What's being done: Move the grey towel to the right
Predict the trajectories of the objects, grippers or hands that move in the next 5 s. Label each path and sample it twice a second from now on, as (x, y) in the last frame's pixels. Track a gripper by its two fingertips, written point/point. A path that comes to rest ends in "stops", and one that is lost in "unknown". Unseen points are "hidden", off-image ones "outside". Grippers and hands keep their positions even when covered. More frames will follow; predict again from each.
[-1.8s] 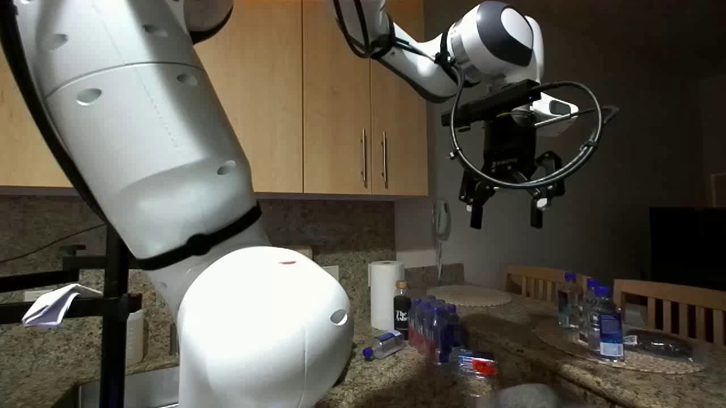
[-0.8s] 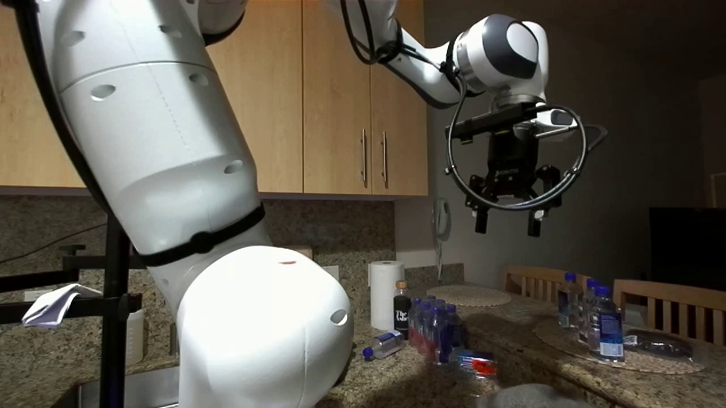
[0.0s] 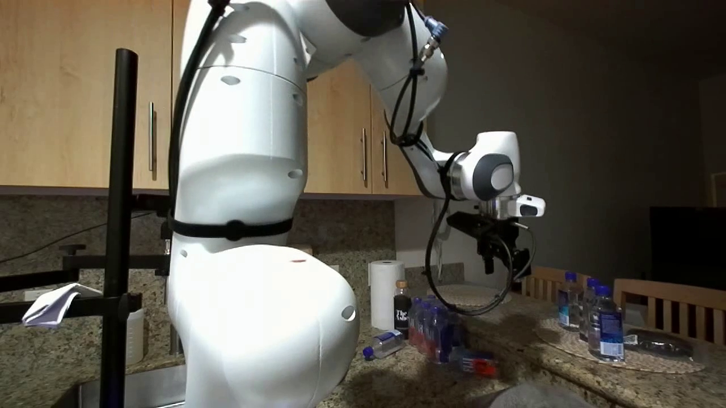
gripper: (515, 290)/(491, 274) (562, 306)/(535, 295) (583, 308)/(558, 305) (598, 318)/(581, 317) (594, 325)/(582, 324) (594, 336)/(578, 334) (625, 374)/(603, 371) (619, 403)/(598, 394) outside/(603, 400) outside/(605, 407) outside

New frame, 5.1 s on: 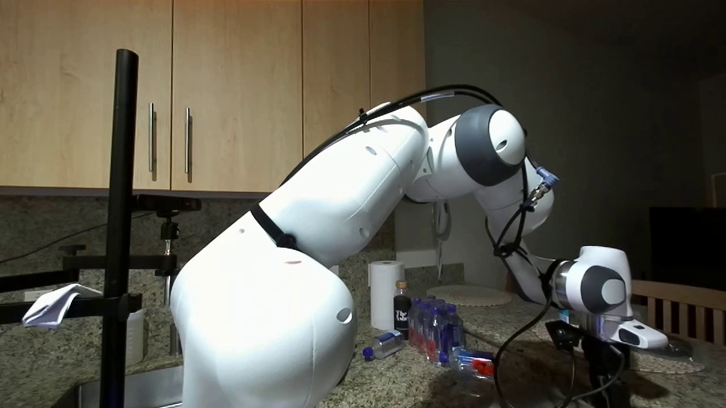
grey towel: (533, 400) (533, 400) (533, 400) (533, 400) (533, 400) (533, 400) (544, 398) (559, 392) (558, 373) (551, 355) (518, 340)
gripper: outside outside outside outside outside outside outside (622, 404)/(621, 402) (590, 344)/(588, 344) (572, 302)/(570, 301) (531, 277)/(530, 277)

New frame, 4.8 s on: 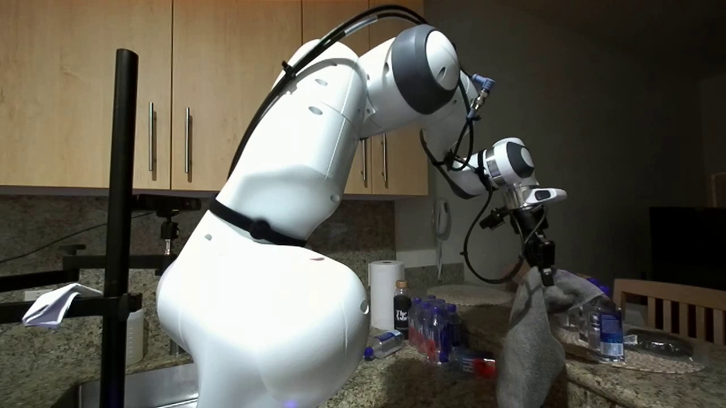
grey towel: (538, 342) (490, 337) (445, 334) (426, 347) (413, 357) (405, 365) (408, 370) (414, 375) (416, 378) stops
gripper: (549, 285)/(548, 285) (499, 272)/(498, 272) (460, 286)/(460, 286) (436, 306)/(437, 305) (421, 319)/(421, 319) (420, 328)/(420, 327) (431, 338)/(432, 336) (436, 357)/(437, 355) (435, 371)/(437, 369) (436, 381)/(437, 380) (435, 385)/(442, 378)

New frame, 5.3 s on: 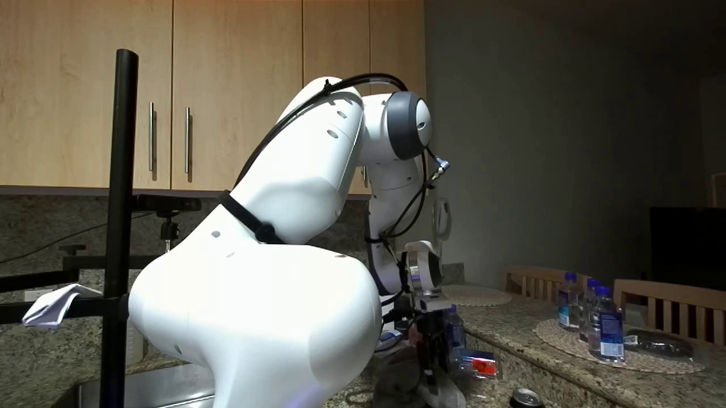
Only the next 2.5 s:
gripper: (434, 384)/(445, 374) (433, 378)/(445, 367) (428, 358)/(438, 351) (425, 326)/(433, 321) (425, 300)/(434, 299) (431, 285)/(438, 285)

